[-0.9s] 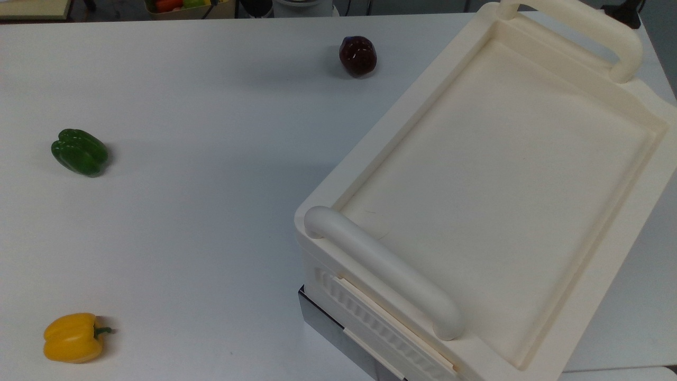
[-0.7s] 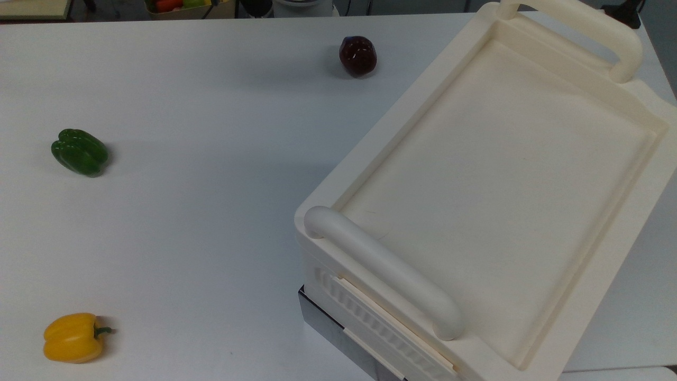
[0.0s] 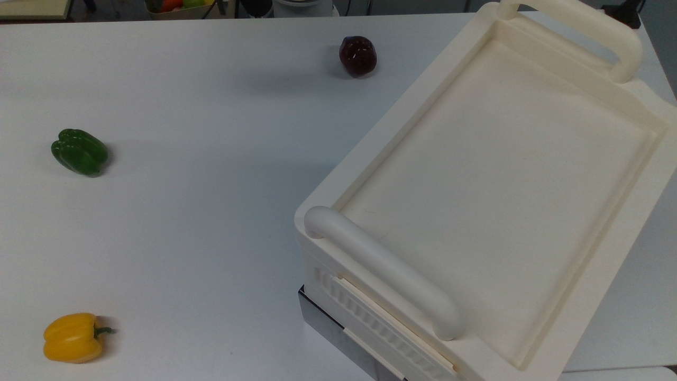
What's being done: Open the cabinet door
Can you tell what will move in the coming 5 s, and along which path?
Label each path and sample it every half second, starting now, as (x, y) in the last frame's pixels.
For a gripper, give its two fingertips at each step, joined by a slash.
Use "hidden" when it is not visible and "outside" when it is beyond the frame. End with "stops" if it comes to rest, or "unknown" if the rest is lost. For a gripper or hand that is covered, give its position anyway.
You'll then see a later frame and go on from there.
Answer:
white cabinet door with copper handle: hidden hidden hidden hidden hidden hidden hidden (362, 120) (313, 117) (269, 128) (249, 141)
black robot gripper: (223, 14)/(288, 0) (211, 32)/(276, 15) (276, 72)/(333, 51) (365, 96)/(407, 73) (411, 103)/(442, 83) (422, 100)/(437, 90) (414, 95)/(426, 89) (361, 84)/(373, 79) (260, 62)/(282, 56) (135, 18)/(201, 12) outside

